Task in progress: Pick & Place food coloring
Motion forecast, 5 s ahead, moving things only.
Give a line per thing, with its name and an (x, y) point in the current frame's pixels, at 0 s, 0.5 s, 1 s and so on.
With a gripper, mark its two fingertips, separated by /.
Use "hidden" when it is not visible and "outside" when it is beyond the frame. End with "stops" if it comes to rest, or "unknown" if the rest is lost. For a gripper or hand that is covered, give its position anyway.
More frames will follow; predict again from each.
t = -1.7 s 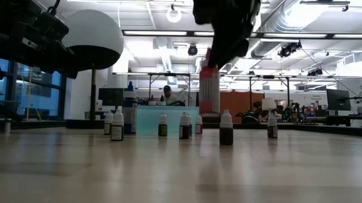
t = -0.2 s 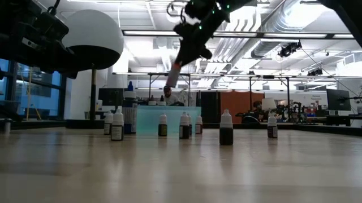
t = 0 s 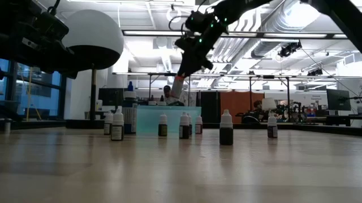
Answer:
large red food coloring bottle: (178, 86) (176, 107) (175, 113) stops
robot's right gripper: (178, 76)/(181, 78) (176, 93)/(179, 94) (174, 97)/(178, 99) (175, 98)/(178, 99) (173, 96)/(176, 98) (172, 96)/(175, 97) (173, 97)/(178, 99) (172, 95)/(178, 97) (188, 60)/(192, 65) (226, 6)/(226, 6) outside

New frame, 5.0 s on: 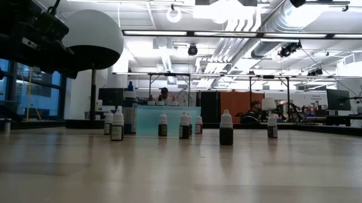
robot's left gripper: (92, 66)/(92, 66) (92, 66)/(92, 66) (92, 66)/(92, 66) (92, 66)/(92, 66) (92, 67)/(92, 67) (92, 67)/(92, 67) (92, 67)/(92, 67) (92, 67)/(92, 67) (92, 66)/(92, 66) (92, 64)/(92, 64) (100, 31)/(99, 29)
robot's right gripper: outside (258, 17)/(258, 17) (261, 25)/(261, 25) (269, 20)/(269, 20) (281, 21)/(281, 21) (290, 58)/(290, 58) (290, 71)/(290, 71) stops

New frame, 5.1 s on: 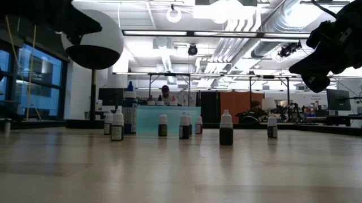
robot's left gripper: (104, 31)/(102, 28) (116, 31)/(114, 27) (126, 56)/(119, 51) (136, 75)/(133, 70) (133, 79)/(124, 73) (133, 93)/(124, 88) (135, 99)/(127, 95) (134, 99)/(127, 94) (136, 99)/(128, 95) (136, 99)/(129, 95) (130, 102)/(126, 99)

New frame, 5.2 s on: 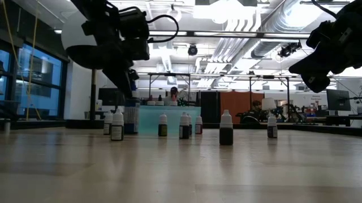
large blue food coloring bottle: (131, 111) (132, 111) (149, 88) (170, 63) (182, 59) (180, 81) (182, 94) (183, 107) (184, 113) stops
robot's left gripper: (134, 101)/(130, 99) (134, 101)/(131, 98) (152, 80)/(151, 77) (169, 47)/(170, 45) (180, 52)/(182, 51) (180, 73)/(182, 72) (183, 86)/(184, 86) (184, 92)/(185, 92) (183, 98)/(185, 98) stops

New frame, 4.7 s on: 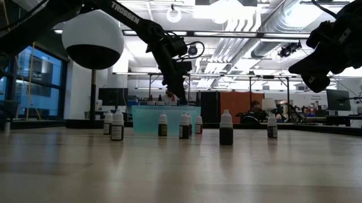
robot's left gripper: (183, 99)/(184, 99) (183, 99)/(185, 99) (182, 99)/(185, 99) (181, 99)/(184, 99) (181, 99)/(184, 99) (187, 94)/(191, 94) (183, 93)/(189, 93) (182, 93)/(188, 92) (188, 90)/(188, 90) (196, 88)/(196, 88) (216, 49)/(216, 49)

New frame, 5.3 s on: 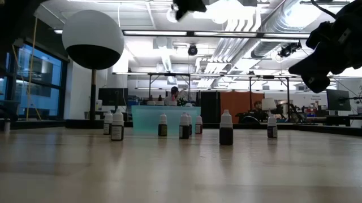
robot's left gripper: (205, 12)/(205, 12) outside outside (72, 54)/(72, 54) (86, 98)/(86, 98) (93, 100)/(92, 98) (97, 108)/(97, 107) (104, 111)/(106, 111) (107, 116)/(109, 116) (107, 119)/(110, 119) (109, 118)/(112, 118)

